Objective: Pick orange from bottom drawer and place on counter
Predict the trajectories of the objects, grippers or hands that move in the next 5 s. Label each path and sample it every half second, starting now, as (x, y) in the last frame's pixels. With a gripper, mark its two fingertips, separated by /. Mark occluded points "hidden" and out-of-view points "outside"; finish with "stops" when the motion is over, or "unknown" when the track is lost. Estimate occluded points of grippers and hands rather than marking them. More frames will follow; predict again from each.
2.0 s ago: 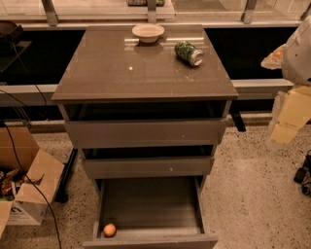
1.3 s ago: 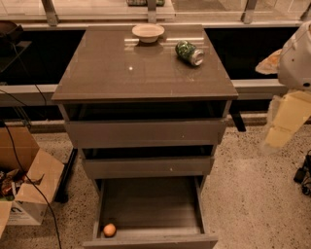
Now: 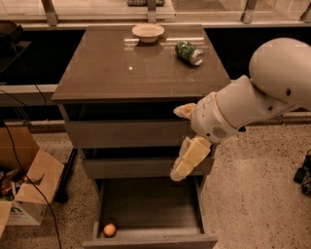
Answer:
robot gripper: (175, 111)/(175, 178) (165, 125)/(161, 186) (148, 144)/(139, 196) (146, 148)/(137, 198) (138, 154)/(128, 201) (133, 168)/(124, 212) (131, 176)/(123, 217) (129, 179)/(119, 219) (126, 184)/(115, 222) (126, 188)/(114, 224) (127, 191)/(114, 225)

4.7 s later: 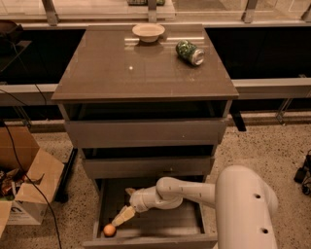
orange: (110, 230) (110, 230) (110, 230) (110, 230) (110, 230) (110, 230) (110, 230) (110, 224) (108, 221) stops
robot gripper: (126, 190)/(114, 224) (127, 191)/(115, 225) (124, 193)/(113, 227) (122, 194)/(110, 229) (121, 196)/(110, 231) (121, 198)/(110, 233) (121, 200)/(109, 235) (119, 205)/(107, 233) (112, 213)/(105, 229) (110, 216)/(103, 232) (110, 216)/(103, 231)

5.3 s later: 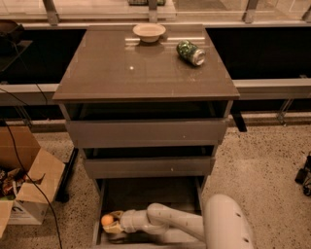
orange: (107, 221) (119, 216) (131, 206) (141, 194) (144, 174) (143, 150) (148, 132) (153, 109) (154, 79) (158, 57) (165, 44)
robot gripper: (109, 214)/(104, 228) (121, 209)/(115, 224) (132, 198)/(126, 215) (143, 185)/(136, 204) (146, 164)/(139, 184) (144, 140)/(139, 161) (149, 121)/(143, 143) (154, 97)/(149, 123) (155, 66)/(152, 93) (160, 44)/(155, 70) (167, 33)/(160, 55)

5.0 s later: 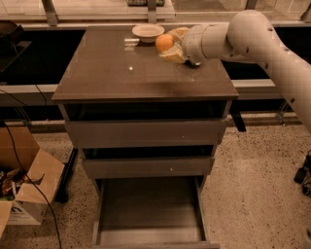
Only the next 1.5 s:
orange: (165, 44) (166, 48) (168, 56) (165, 61)
robot gripper: (167, 33)/(160, 55) (169, 39)/(161, 58) (171, 48)/(162, 65) (169, 54)/(159, 70)

